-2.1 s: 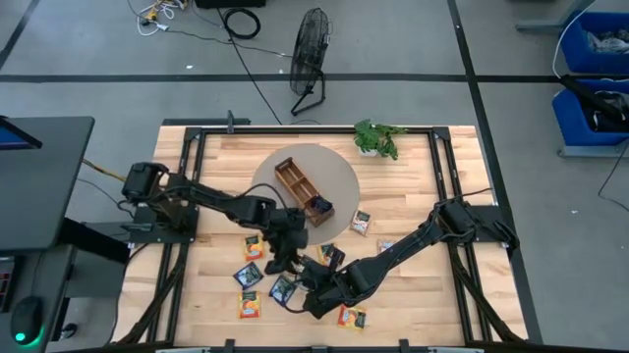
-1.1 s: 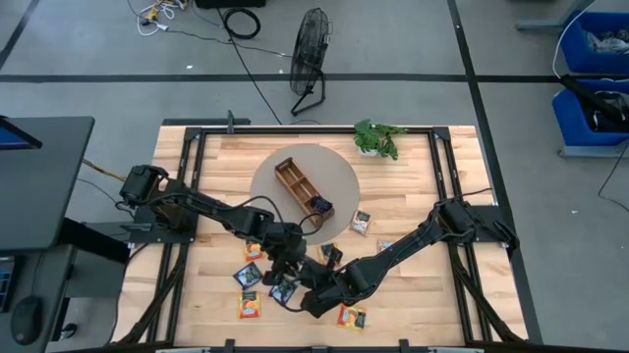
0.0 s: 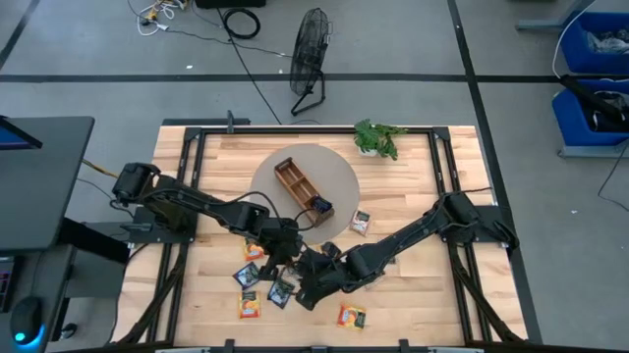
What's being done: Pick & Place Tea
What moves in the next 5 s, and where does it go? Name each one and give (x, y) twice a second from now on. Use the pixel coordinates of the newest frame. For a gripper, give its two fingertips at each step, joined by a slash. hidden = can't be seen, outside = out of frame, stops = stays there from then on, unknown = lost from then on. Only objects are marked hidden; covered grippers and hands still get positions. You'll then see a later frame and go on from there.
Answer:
dark blue tea packet: (291, 274) (288, 272) (284, 263) (284, 263) hidden hidden hidden hidden hidden hidden hidden
robot's left gripper: (291, 266)/(291, 266) (283, 267)/(283, 267) (284, 265)/(284, 265) (284, 265)/(283, 267) (287, 239)/(285, 249) (273, 220)/(270, 230) (256, 208)/(252, 218) (243, 199)/(240, 210) stops
robot's right gripper: (298, 281)/(305, 269) (293, 279)/(301, 264) (293, 272)/(299, 260) (295, 269)/(295, 268) (301, 262)/(301, 262) (310, 234)/(310, 234) (318, 207)/(318, 207) (319, 206)/(319, 206) (320, 200)/(320, 200) (320, 203)/(320, 203) (321, 207)/(323, 207)

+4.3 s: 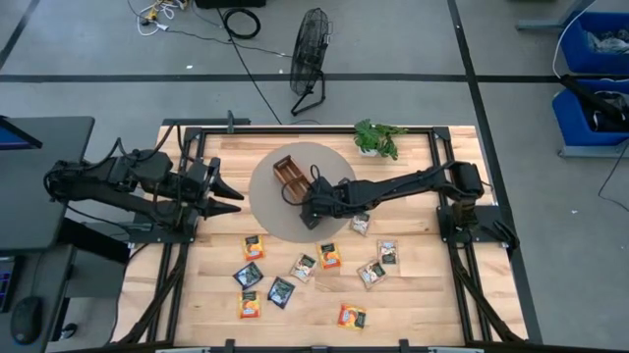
robot's left gripper: (243, 198)/(240, 208) (244, 198)/(241, 208) (244, 197)/(241, 207) (244, 197)/(241, 207) (243, 199)/(241, 209) (247, 222)/(245, 231) (268, 246)/(267, 255) (283, 270)/(281, 278) (270, 277)/(270, 284) (272, 281)/(273, 287) (276, 282)/(278, 288)
robot's right gripper: (318, 201)/(318, 201) (322, 206)/(322, 206) (319, 209)/(324, 206) (324, 200)/(330, 196) (321, 208)/(327, 204) (314, 241)/(318, 236) (322, 251)/(326, 245) (330, 265)/(334, 258) stops

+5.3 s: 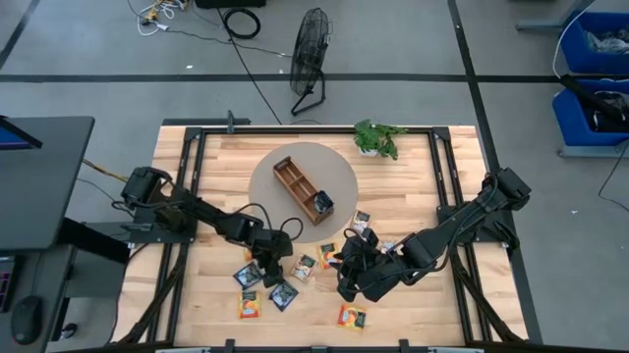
dark blue tea packet: (283, 295) (283, 295) (287, 291) (291, 286) (298, 278) (300, 276) (301, 275) (304, 262) (307, 259) (314, 251) (320, 232)
robot's left gripper: (280, 277)/(282, 283) (278, 282)/(279, 289) (280, 287)/(281, 289) (290, 279)/(290, 279) (299, 264)/(299, 264) (296, 266)/(296, 266) (298, 263)/(298, 263) (302, 251)/(302, 251) (305, 247)/(305, 247) (299, 247)/(299, 250) (279, 227)/(278, 231)
robot's right gripper: (330, 264)/(334, 257) (330, 263)/(334, 256) (331, 261)/(335, 254) (327, 262)/(331, 255) (315, 266)/(319, 260) (308, 266)/(313, 257) (308, 263)/(313, 256) (308, 257)/(313, 251) (310, 253)/(312, 251) (314, 250)/(314, 250) (323, 227)/(323, 227)

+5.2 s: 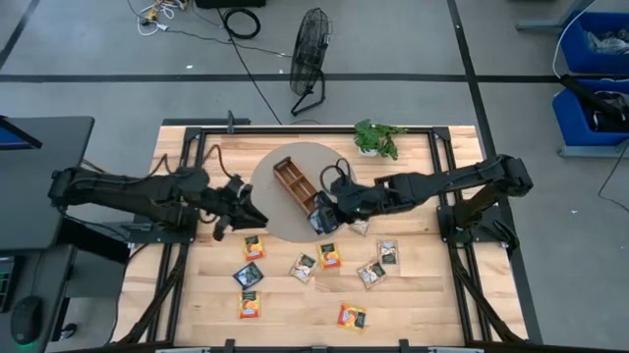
dark blue tea packet: (321, 221) (316, 190) (309, 196) (305, 202) (305, 206) (305, 209) (306, 211) (306, 211) (308, 210) hidden hidden
robot's left gripper: (268, 221)/(265, 225) (246, 216)/(243, 220) (244, 216)/(241, 220) (244, 216)/(242, 220) (244, 216)/(242, 220) (245, 216)/(242, 220) (244, 216)/(242, 220) (244, 216)/(242, 220) (244, 216)/(242, 220) (238, 228)/(237, 231) (229, 245)/(230, 252)
robot's right gripper: (322, 215)/(322, 215) (317, 186)/(317, 186) (311, 191)/(311, 191) (315, 196)/(315, 196) (315, 197)/(315, 197) (317, 200)/(317, 200) (317, 201)/(318, 201) (317, 203)/(321, 199) (313, 207)/(323, 198) (294, 209)/(302, 200) (287, 218)/(295, 208)

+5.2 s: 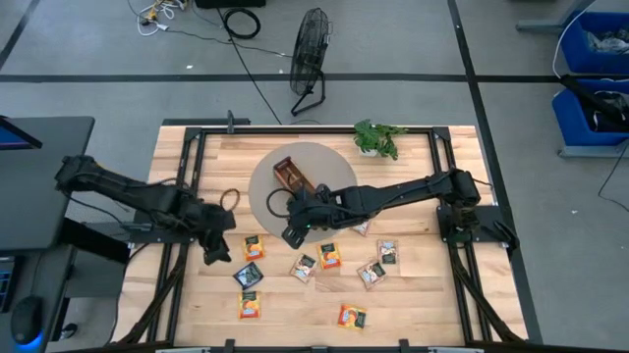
dark blue tea packet: (248, 276) (248, 276) (248, 276) (250, 278) (253, 279) (255, 279) (255, 279) (254, 278) (256, 271) (267, 261) (286, 252)
robot's left gripper: (227, 251)/(229, 260) (237, 262)/(241, 272) (237, 270)/(241, 280) (238, 273)/(240, 278) (242, 272)/(242, 273) (251, 271)/(252, 275) (246, 264)/(248, 277) (244, 265)/(245, 279) (248, 264)/(248, 266) (261, 259)/(261, 259) (277, 248)/(277, 248)
robot's right gripper: (287, 220)/(295, 209) (288, 224)/(296, 213) (289, 226)/(297, 215) (289, 226)/(297, 215) (288, 226)/(297, 216) (288, 226)/(297, 216) (288, 225)/(297, 216) (289, 223)/(297, 213) (289, 220)/(297, 211) (285, 232)/(293, 223) (288, 251)/(297, 243)

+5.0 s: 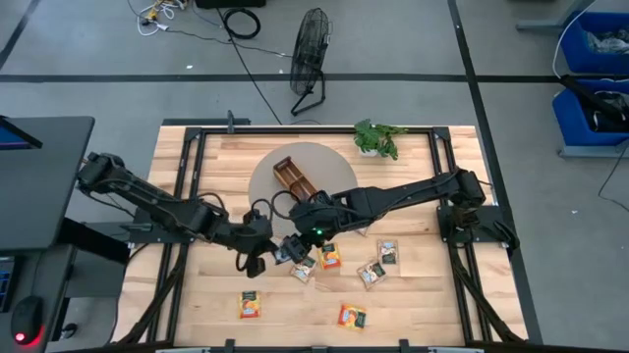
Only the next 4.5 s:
dark blue tea packet: (286, 252) (286, 251) (286, 250) (286, 251) (290, 249) (296, 246) (303, 231) (312, 207) (311, 203) (314, 201)
robot's left gripper: (277, 248)/(277, 248) (279, 244)/(279, 244) (278, 244)/(278, 245) (278, 245)/(278, 245) (280, 246)/(280, 246) (279, 243)/(279, 245) (276, 235)/(277, 249) (272, 227)/(270, 242) (257, 220)/(251, 233) (246, 216)/(241, 225)
robot's right gripper: (288, 251)/(297, 243) (290, 250)/(299, 243) (292, 244)/(293, 243) (291, 246)/(295, 243) (289, 249)/(297, 244) (295, 245)/(295, 245) (312, 234)/(312, 234) (316, 204)/(316, 204) (316, 198)/(316, 198) (321, 193)/(321, 193)

